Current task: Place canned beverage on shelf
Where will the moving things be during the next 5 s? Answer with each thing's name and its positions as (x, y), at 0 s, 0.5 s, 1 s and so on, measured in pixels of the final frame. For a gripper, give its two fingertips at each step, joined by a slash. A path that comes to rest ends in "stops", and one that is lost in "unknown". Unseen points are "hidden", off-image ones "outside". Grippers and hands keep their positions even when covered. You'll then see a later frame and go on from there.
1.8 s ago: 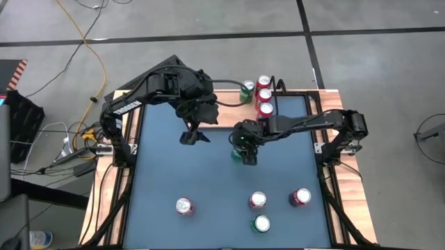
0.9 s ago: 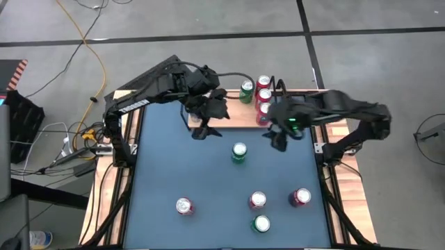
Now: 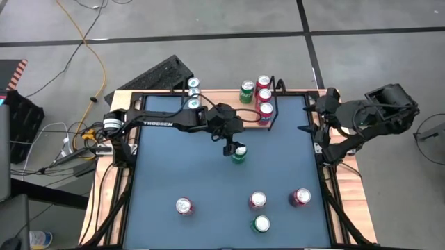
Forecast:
green soda can: (238, 153) (238, 153) (238, 153) (238, 153) (239, 144) (240, 128) (242, 112) (243, 106) (241, 101) (244, 103) (244, 107)
robot's left gripper: (245, 129)/(246, 144) (246, 136)/(245, 151) (245, 141)/(244, 156) (244, 144)/(243, 157) (245, 139)/(246, 151) (247, 113)/(249, 125) (243, 97)/(246, 109) (246, 92)/(247, 104) (244, 88)/(245, 100) (248, 92)/(248, 104) (249, 93)/(248, 105)

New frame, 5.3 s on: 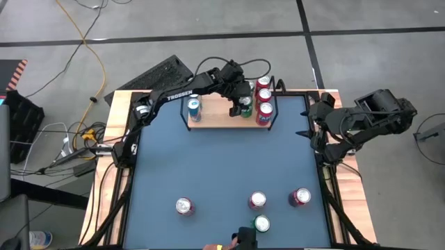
robot's left gripper: (250, 96)/(249, 107) (250, 96)/(249, 107) (251, 94)/(250, 106) (252, 93)/(251, 106) (253, 86)/(253, 101) (258, 100)/(258, 106) (260, 119)/(260, 119) (254, 113)/(254, 113) (254, 115)/(254, 115) (253, 113)/(253, 113) (250, 107)/(250, 107)

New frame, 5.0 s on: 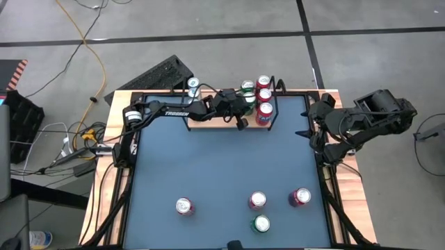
robot's left gripper: (250, 107)/(250, 107) (250, 106)/(250, 106) (250, 105)/(250, 105) (254, 122)/(254, 122) (238, 134)/(232, 144) (203, 130)/(194, 146) (201, 146)/(192, 161) (209, 168)/(199, 183) (211, 173)/(202, 188) stops
robot's right gripper: (297, 132)/(302, 116) (297, 132)/(302, 116) (296, 131)/(302, 115) (296, 132)/(301, 116) (282, 159)/(284, 142) (263, 187)/(265, 169) (262, 225)/(260, 205) (263, 235)/(261, 216) (262, 235)/(261, 217) (263, 231)/(262, 213) (260, 231)/(259, 215)

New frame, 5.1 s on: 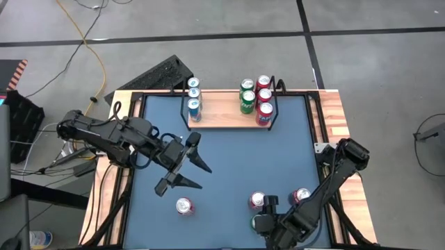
green soda can: (259, 223) (254, 222) (249, 183) (244, 143) (243, 126) (245, 118) (247, 115) stops
robot's left gripper: (212, 173)/(203, 187) (211, 173)/(203, 187) (211, 173)/(203, 187) (212, 171)/(205, 184) (207, 165)/(200, 179) (201, 138)/(196, 152) (204, 117)/(201, 130) (204, 107)/(203, 120) stops
robot's right gripper: (260, 230)/(259, 216) (254, 228)/(253, 215) (247, 206)/(247, 192) (245, 146)/(246, 134) (238, 125)/(240, 115) (245, 119)/(246, 109) (248, 115)/(248, 105) (251, 118)/(251, 108) (250, 117)/(250, 106) stops

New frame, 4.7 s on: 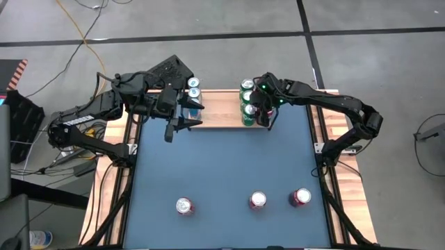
robot's left gripper: (204, 107)/(203, 120) (204, 108)/(203, 121) (204, 108)/(203, 121) (204, 109)/(202, 122) (204, 107)/(203, 120) (204, 107)/(203, 120) (204, 107)/(203, 120) (204, 107)/(203, 119) (203, 108)/(202, 120) (197, 158)/(193, 169) (194, 194)/(193, 205)
robot's right gripper: (249, 116)/(250, 105) (248, 115)/(250, 102) (245, 114)/(246, 100) (254, 122)/(254, 120) (252, 118)/(252, 118) (252, 120)/(252, 120) (253, 115)/(253, 115) (254, 113)/(254, 113) (253, 115)/(253, 115) (270, 119)/(269, 116) (276, 120)/(276, 106)

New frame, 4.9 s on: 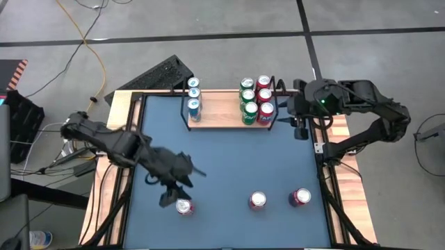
robot's left gripper: (193, 189)/(191, 200) (206, 203)/(206, 213) (179, 208)/(182, 219) (193, 195)/(195, 208) (185, 199)/(186, 217) (184, 195)/(188, 214) (186, 200)/(191, 218) (186, 201)/(191, 219) (186, 203)/(190, 217) (186, 201)/(190, 214) (197, 173)/(199, 186)
robot's right gripper: (277, 119)/(277, 108) (273, 124)/(272, 109) (270, 125)/(268, 111) (270, 123)/(268, 109) (269, 124)/(268, 110) (269, 125)/(267, 110) (269, 124)/(268, 110) (270, 125)/(269, 111) (271, 125)/(270, 111) (272, 124)/(271, 110) (278, 122)/(277, 107)

